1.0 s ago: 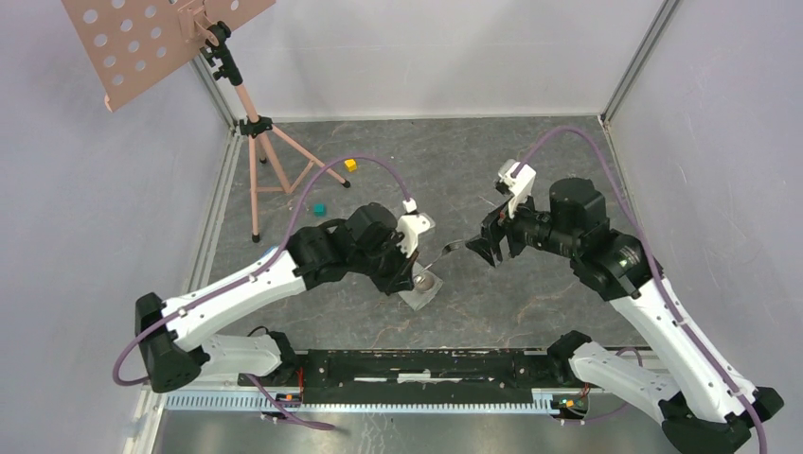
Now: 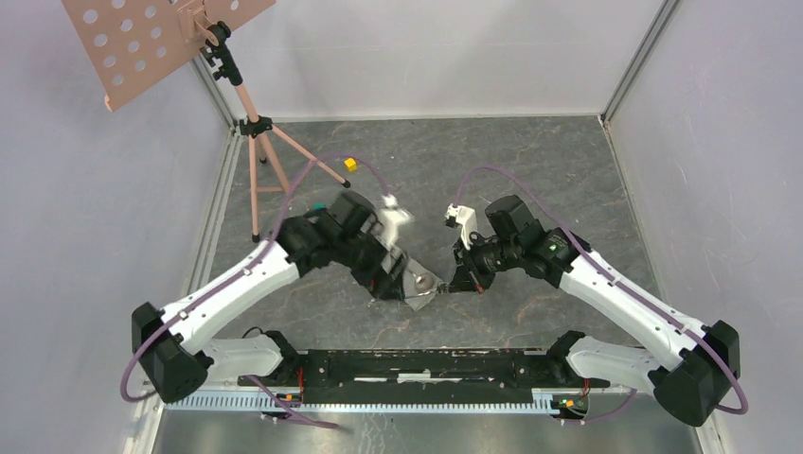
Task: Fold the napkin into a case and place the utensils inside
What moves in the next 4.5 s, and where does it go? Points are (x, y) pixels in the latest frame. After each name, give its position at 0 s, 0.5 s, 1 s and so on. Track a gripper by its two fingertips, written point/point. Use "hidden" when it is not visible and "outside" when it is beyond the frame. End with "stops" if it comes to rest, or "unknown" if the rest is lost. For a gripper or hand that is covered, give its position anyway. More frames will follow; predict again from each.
silver fork: (415, 295) (413, 290) (416, 281) (412, 275) (399, 270) (393, 267) stops
robot's left gripper: (384, 276)/(403, 296) (350, 253)/(364, 246) (350, 253)/(361, 246) (346, 253)/(357, 245) (349, 251)/(357, 245) (348, 253)/(356, 247) (340, 254)/(349, 247) (331, 236)/(345, 227) (305, 192)/(331, 199) (255, 183)/(288, 197)
robot's right gripper: (448, 288)/(448, 288) (454, 301)/(454, 301) (453, 297)/(453, 297) (443, 296)/(443, 296) (425, 291)/(425, 291) (415, 288)/(415, 288) (410, 288)/(413, 290) (413, 283)/(430, 293) (491, 215)/(529, 211) (563, 196)/(608, 188)

